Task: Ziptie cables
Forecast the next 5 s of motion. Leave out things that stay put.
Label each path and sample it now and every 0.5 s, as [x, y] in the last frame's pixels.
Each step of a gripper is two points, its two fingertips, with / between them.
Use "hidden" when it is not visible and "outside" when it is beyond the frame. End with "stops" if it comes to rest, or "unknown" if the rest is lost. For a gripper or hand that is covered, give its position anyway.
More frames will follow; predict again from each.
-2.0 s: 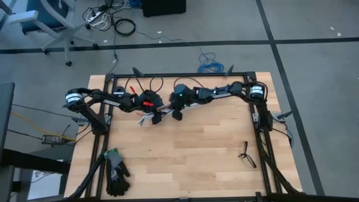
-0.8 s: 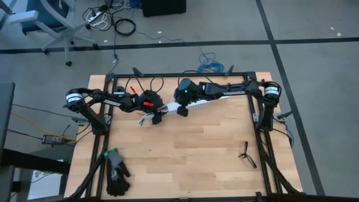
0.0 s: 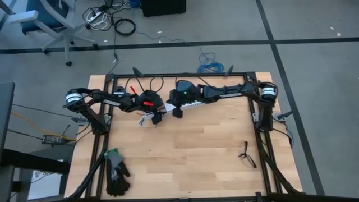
robot's left gripper: [165, 105]/[166, 113] [164, 103]/[166, 112] [160, 105]/[163, 114] [159, 107]/[161, 116] [155, 104]/[157, 113] [152, 106]/[154, 115] [154, 107]/[156, 116] [153, 105]/[156, 114] [154, 105]/[157, 114] stops
robot's right gripper: [166, 102]/[166, 102] [180, 100]/[180, 100] [181, 99]/[181, 99] [181, 99]/[181, 99] [181, 99]/[181, 99] [181, 100]/[181, 100] stops

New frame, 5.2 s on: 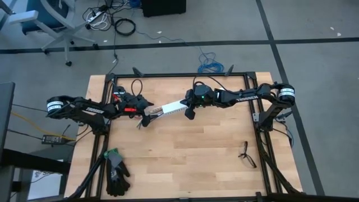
robot's right gripper: [180, 102]/[180, 102] [180, 102]/[180, 102] [180, 103]/[180, 103] [178, 106]/[178, 106] [176, 108]/[176, 108] [176, 107]/[176, 107] [176, 109]/[176, 109] [157, 107]/[157, 107] [161, 106]/[161, 106] [169, 105]/[169, 105] [175, 109]/[175, 109]

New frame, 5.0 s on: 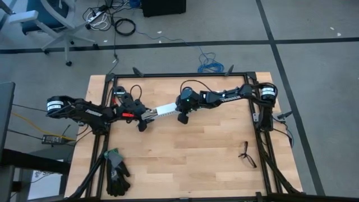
white slotted cable duct: [175, 108] [171, 109] [167, 111] [166, 111] [166, 111] [165, 111] [165, 111] [165, 111] [166, 110] [169, 110] [177, 107]
white duct cover: [188, 102] [181, 104] [175, 105] [175, 106] [174, 106] [174, 106] [174, 106] [174, 105] [175, 105] [178, 104] [189, 100]
bundle of cables: [167, 111] [163, 112] [159, 114] [159, 114] [159, 114] [159, 114] [159, 114] [159, 114] [160, 114] [162, 113] [171, 110]
robot's left gripper: [152, 111]/[154, 120] [151, 112]/[153, 119] [151, 111]/[154, 119] [152, 111]/[154, 120] [147, 111]/[149, 119] [141, 111]/[144, 119] [138, 110]/[141, 117] [138, 111]/[141, 117] [136, 114]/[138, 118] [141, 113]/[142, 114] [152, 111]/[152, 112]
robot's right gripper: [175, 109]/[175, 109] [158, 114]/[158, 114] [157, 108]/[157, 108] [159, 108]/[159, 108] [161, 107]/[161, 107] [161, 108]/[161, 108] [164, 109]/[164, 109] [177, 111]/[177, 111] [178, 112]/[178, 112] [178, 112]/[178, 112] [176, 110]/[176, 110]

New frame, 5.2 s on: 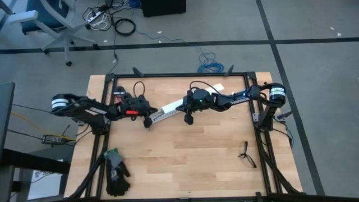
white slotted cable duct: [180, 107] [187, 109] [190, 109] stops
white duct cover: [193, 98] [201, 103] [204, 106] stops
bundle of cables: [175, 109] [182, 110] [185, 110] stops
robot's left gripper: [158, 110]/[158, 110] [168, 105]/[169, 109] [162, 102]/[163, 108] [158, 110]/[159, 117] [163, 109]/[166, 117] [168, 110]/[169, 119] [171, 106]/[171, 116] [171, 106]/[171, 117] [170, 107]/[169, 120] [162, 99]/[163, 112] [160, 96]/[164, 108]

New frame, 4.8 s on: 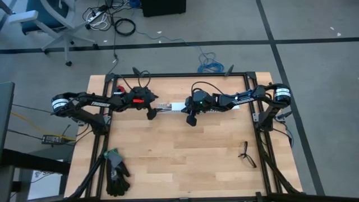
white duct cover: [205, 106] [205, 106] [205, 106] [205, 106] [205, 106] [205, 105] [205, 104] [203, 102] [202, 103] [200, 103] [198, 103]
robot's left gripper: [159, 97]/[163, 109] [161, 96]/[165, 107] [163, 100]/[165, 112] [163, 103]/[164, 114] stops
robot's right gripper: [181, 111]/[181, 111] [180, 111]/[180, 111] [180, 111]/[180, 111] [183, 106]/[183, 106] [183, 106]/[183, 106] [183, 106]/[183, 106] [167, 108]/[167, 108] [179, 107]/[179, 107] [174, 101]/[174, 101] [168, 106]/[168, 106] [176, 108]/[176, 108]

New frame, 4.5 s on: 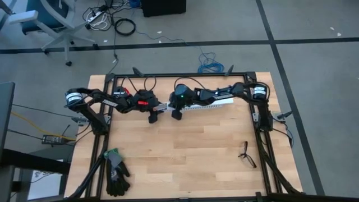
robot's left gripper: [163, 104]/[164, 112] [163, 104]/[164, 112] [163, 104]/[164, 112] [163, 104]/[164, 112] [162, 104]/[164, 113] [162, 100]/[164, 110] [154, 104]/[156, 114] [154, 105]/[156, 115] [156, 106]/[158, 114] stops
robot's right gripper: [168, 106]/[168, 106] [176, 108]/[176, 108] [173, 103]/[173, 103] [163, 107]/[163, 107] [166, 107]/[166, 107] [173, 103]/[173, 103] stops

